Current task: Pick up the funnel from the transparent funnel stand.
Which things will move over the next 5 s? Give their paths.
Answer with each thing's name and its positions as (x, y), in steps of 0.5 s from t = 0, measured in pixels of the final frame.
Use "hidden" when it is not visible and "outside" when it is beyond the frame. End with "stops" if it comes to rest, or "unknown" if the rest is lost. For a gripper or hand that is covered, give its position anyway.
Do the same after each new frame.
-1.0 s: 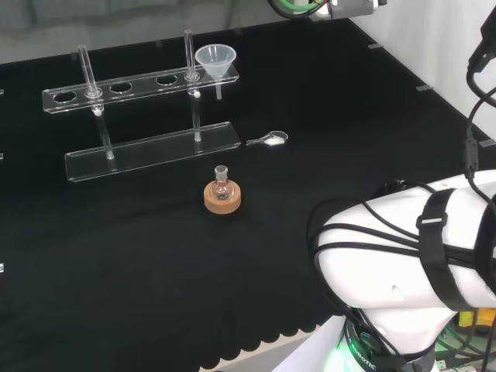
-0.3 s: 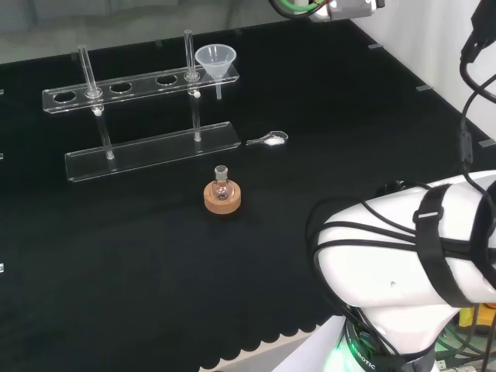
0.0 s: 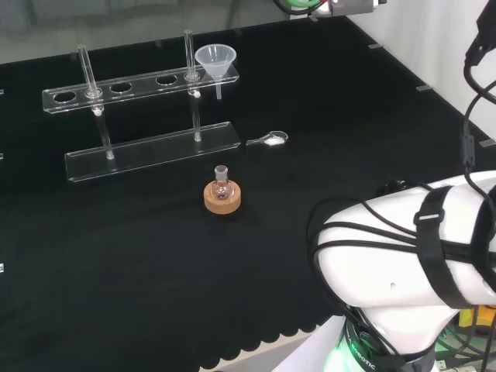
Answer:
robot's hand: outside outside outside outside (215, 8) (206, 33) (207, 46) (209, 55) (209, 57) (213, 59) (215, 61)

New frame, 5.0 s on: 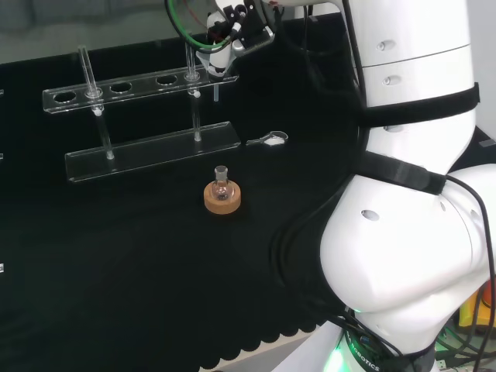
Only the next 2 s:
translucent plastic funnel: (216, 66) (216, 66) (219, 63) (222, 39) (225, 24)
robot's hand: (215, 61) (221, 60) (226, 60) (226, 26) (236, 19)

